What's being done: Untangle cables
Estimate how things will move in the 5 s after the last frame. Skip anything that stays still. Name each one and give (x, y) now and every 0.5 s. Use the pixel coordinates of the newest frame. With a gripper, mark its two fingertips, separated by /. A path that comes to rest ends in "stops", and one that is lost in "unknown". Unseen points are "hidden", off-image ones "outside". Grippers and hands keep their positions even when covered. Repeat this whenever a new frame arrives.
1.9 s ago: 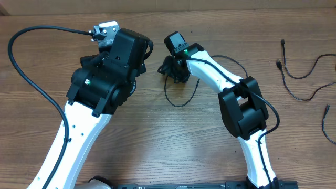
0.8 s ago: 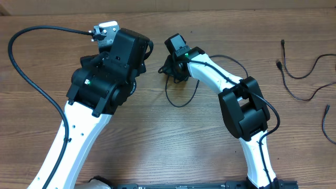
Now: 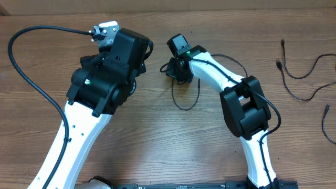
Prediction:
black USB cable: (205, 80) (242, 73) (284, 76) (314, 89) (310, 87) (301, 80) stops
robot's right gripper: (177, 76)/(177, 76) (247, 26)/(247, 26) outside outside outside outside (306, 27)/(329, 43) (225, 45)/(248, 46) (215, 48)/(237, 47) stops

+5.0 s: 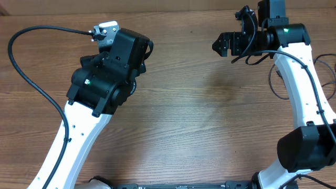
robot's left gripper: (95, 62)/(128, 54) (96, 63)/(130, 55) (102, 60)/(136, 51) (90, 67)/(116, 51) (92, 76)/(119, 75) (86, 97)/(112, 99) (85, 109)/(111, 106) (85, 112)/(113, 110) stops

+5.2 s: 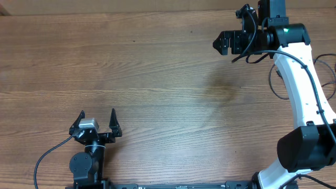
robot's right gripper: (215, 45)/(239, 44) (204, 47)/(228, 42) (209, 57)/(233, 52) (216, 73)/(241, 64) (225, 100)/(253, 92) (234, 108)/(262, 103) (237, 107)/(265, 103) stops

